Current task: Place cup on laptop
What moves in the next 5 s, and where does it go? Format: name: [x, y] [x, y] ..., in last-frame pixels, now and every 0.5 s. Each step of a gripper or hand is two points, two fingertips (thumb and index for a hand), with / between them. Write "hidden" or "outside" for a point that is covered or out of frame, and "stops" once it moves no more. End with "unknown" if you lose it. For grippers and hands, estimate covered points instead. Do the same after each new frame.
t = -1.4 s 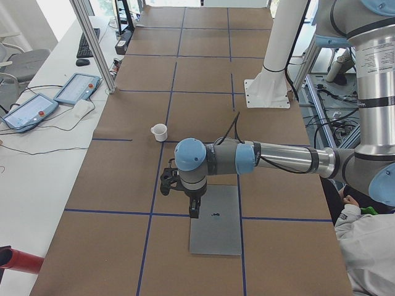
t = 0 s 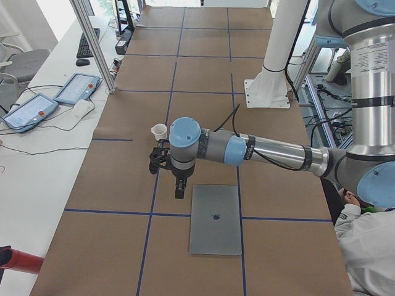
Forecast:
small white cup: [160, 133] [160, 133] [160, 133] [160, 133] [160, 133] [160, 133] [160, 131] [162, 134] [175, 155] [188, 178] [203, 201]
black robot gripper: [179, 199]/[180, 195] [168, 175]/[169, 172] [158, 151]/[159, 148] [148, 128]/[149, 125] [148, 131]/[150, 128] [149, 134]/[150, 131] [149, 134]/[150, 131] [151, 136]/[152, 134] [162, 158]/[163, 156] [176, 183]/[177, 181] [191, 208]/[191, 206]

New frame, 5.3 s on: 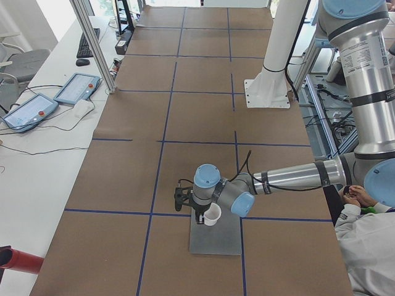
black robot gripper: [200, 224]/[200, 221] [201, 223]/[201, 221] [203, 223]/[203, 220] [205, 222]/[205, 219] [206, 222]/[206, 218] [206, 223]/[206, 218] [204, 218]/[205, 214] [201, 213]/[203, 209] [191, 222]/[192, 218] [192, 224]/[192, 220] [193, 225]/[194, 221]

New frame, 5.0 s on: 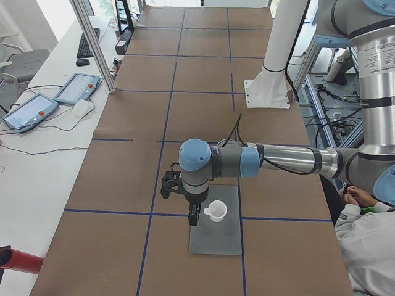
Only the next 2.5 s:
black robot gripper: [193, 225]/[194, 221] [191, 223]/[192, 220] [189, 221]/[190, 218] stops
human hand on the right: [351, 194]/[347, 191] [352, 194]/[348, 191] [353, 194]/[348, 191] [354, 195]/[349, 191] [360, 200]/[356, 194] [365, 204]/[363, 198]

